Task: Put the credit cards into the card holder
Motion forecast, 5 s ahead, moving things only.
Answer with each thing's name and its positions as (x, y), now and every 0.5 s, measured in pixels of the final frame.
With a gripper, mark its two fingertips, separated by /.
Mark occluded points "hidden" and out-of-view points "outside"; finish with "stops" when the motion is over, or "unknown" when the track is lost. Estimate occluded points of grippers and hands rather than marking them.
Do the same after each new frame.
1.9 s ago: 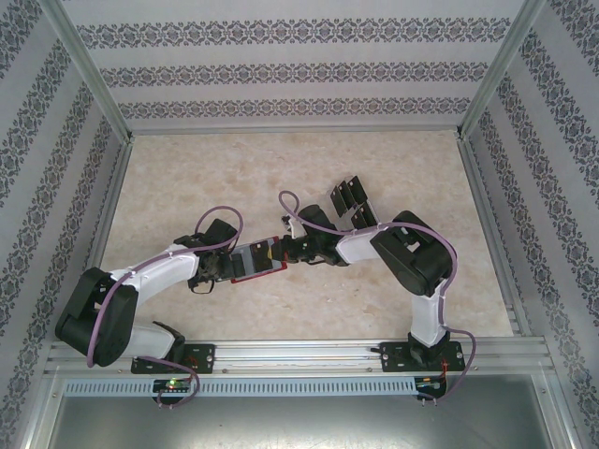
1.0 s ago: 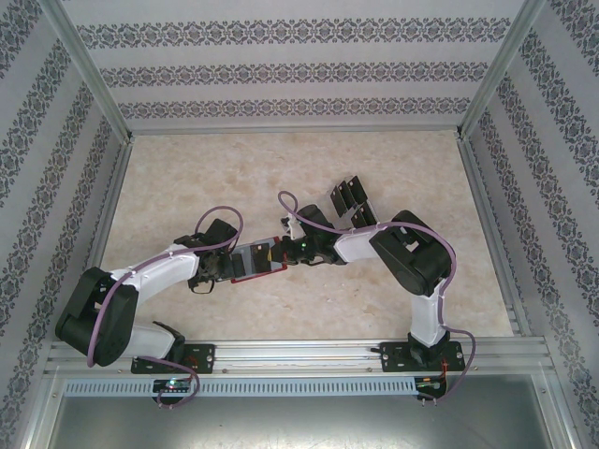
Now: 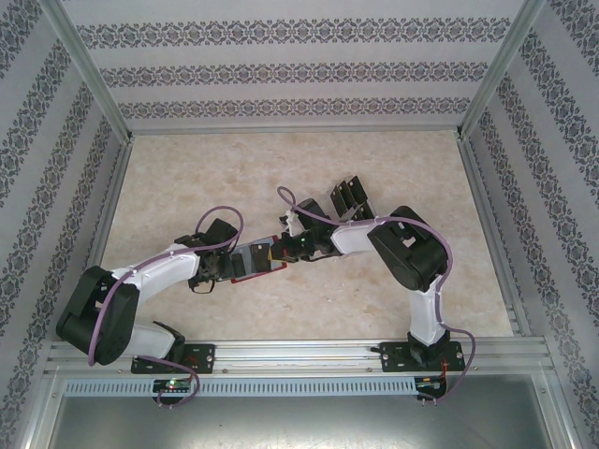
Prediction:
black credit card: (261, 257) (261, 257) (261, 257) (259, 257) (254, 258) (248, 259) stops
robot's left gripper: (203, 278)/(236, 271) (204, 278)/(236, 271) (204, 278)/(236, 271) (204, 278)/(237, 271) (204, 278)/(237, 271) (204, 278)/(237, 272) (204, 278)/(237, 272) (204, 276)/(236, 270) (212, 255)/(244, 248) (223, 257)/(255, 251) (226, 259)/(258, 254)
robot's right gripper: (270, 258)/(270, 258) (269, 256)/(269, 257) (270, 257)/(270, 258) (268, 257)/(268, 257) (262, 258)/(262, 258) (256, 258)/(257, 258) (253, 257)/(255, 258) (251, 237)/(260, 239) (274, 238)/(292, 235) (285, 244)/(291, 242) (290, 246)/(291, 246)

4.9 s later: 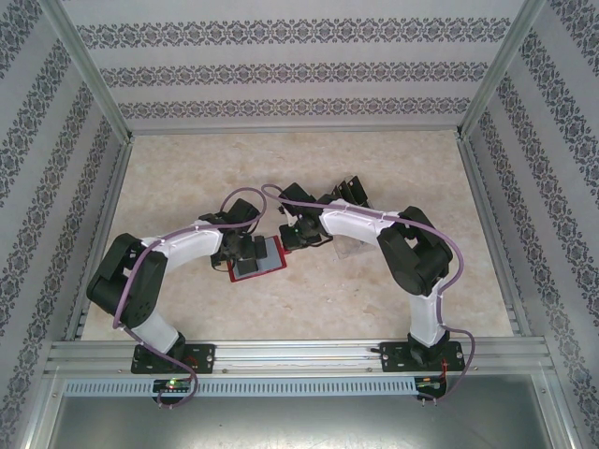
robot's left gripper: (227, 258)/(258, 253) (222, 262)/(254, 258) (221, 262)/(253, 258) (222, 259)/(254, 254) (225, 260)/(257, 255) (227, 261)/(258, 258) (227, 261)/(258, 258) (229, 253)/(260, 248) (213, 269)/(245, 264) (211, 274)/(244, 269) (212, 274)/(244, 269)
robot's right gripper: (289, 245)/(290, 245) (295, 250)/(295, 250) (297, 252)/(297, 252) (298, 253)/(299, 253) (298, 253)/(299, 253) (299, 253)/(299, 253) (302, 251)/(303, 251) (296, 243)/(308, 241) (273, 239)/(288, 236) (273, 246)/(287, 242) (269, 251)/(283, 247)

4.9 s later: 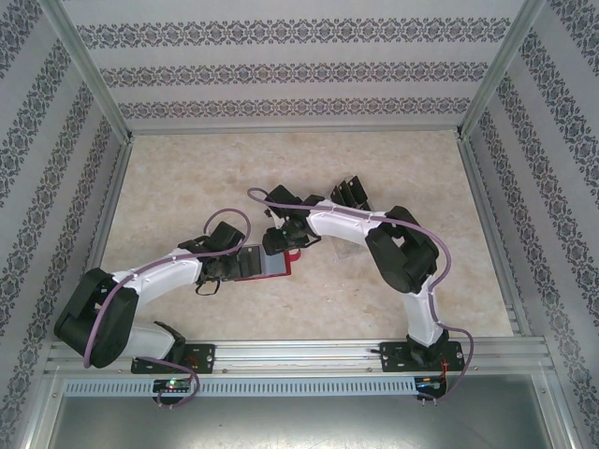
robot's left gripper: (212, 274)/(244, 269) (212, 274)/(244, 269) (212, 274)/(244, 269) (208, 272)/(241, 266) (200, 270)/(233, 262) (188, 270)/(223, 261) (197, 263)/(230, 253) (208, 269)/(240, 262) stops
robot's right gripper: (270, 250)/(284, 246) (268, 252)/(281, 249) (260, 254)/(272, 252) (253, 254)/(265, 253) (241, 255)/(254, 254) (224, 256)/(239, 255) (234, 235)/(249, 235) (307, 199)/(320, 197) (332, 200)/(341, 196) (336, 197)/(343, 194) (337, 198)/(338, 197)

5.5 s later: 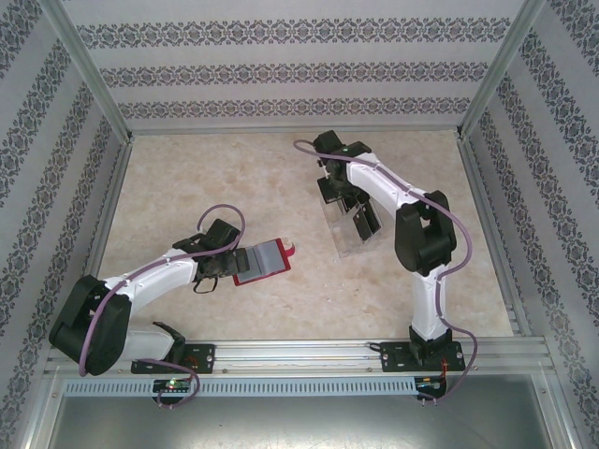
black credit card: (340, 199) (313, 215) (286, 232) (269, 243) (266, 249) (264, 251) (263, 253) (262, 256) (260, 258) stops
robot's left gripper: (208, 270)/(240, 263) (207, 268)/(240, 262) (208, 268)/(241, 262) (202, 276)/(235, 270) (201, 275)/(234, 269) (208, 275)/(241, 270) (207, 277)/(240, 271) (205, 277)/(238, 272) (205, 278)/(238, 272) (201, 279)/(235, 272) (196, 282)/(230, 275)
robot's right gripper: (337, 195)/(338, 195) (327, 177)/(327, 177) (287, 227)/(287, 227) (275, 243)/(275, 243) (273, 248)/(273, 248) (271, 248)/(271, 248) (270, 250)/(270, 250) (270, 253)/(270, 253) (268, 255)/(268, 255) (264, 255)/(264, 255) (263, 256)/(263, 256)

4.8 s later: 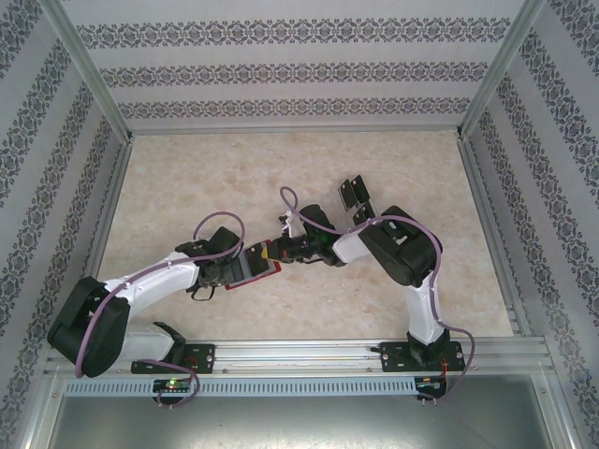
red card holder: (251, 265) (249, 266) (249, 266) (249, 266) (249, 266) (249, 266) (249, 266) (254, 261) (260, 257) stops
black credit card: (256, 259) (256, 260) (254, 259) (253, 258) (253, 257) (255, 259) (253, 258) (261, 257) (270, 255) (271, 255) (267, 248)
robot's left gripper: (199, 281)/(232, 274) (193, 283)/(227, 276) (193, 283)/(226, 276) (192, 283)/(226, 276) (192, 284)/(225, 276) (192, 284)/(225, 276) (192, 285)/(225, 277) (194, 281)/(227, 273) (204, 266)/(237, 261) (211, 260)/(243, 256) (208, 267)/(241, 262)
robot's right gripper: (263, 256)/(263, 256) (262, 256)/(263, 256) (262, 255)/(262, 256) (260, 254)/(260, 254) (260, 253)/(260, 253) (262, 254)/(262, 255) (260, 254)/(260, 254) (266, 255)/(266, 255) (278, 253)/(278, 253) (278, 252)/(278, 252) (275, 245)/(275, 245)

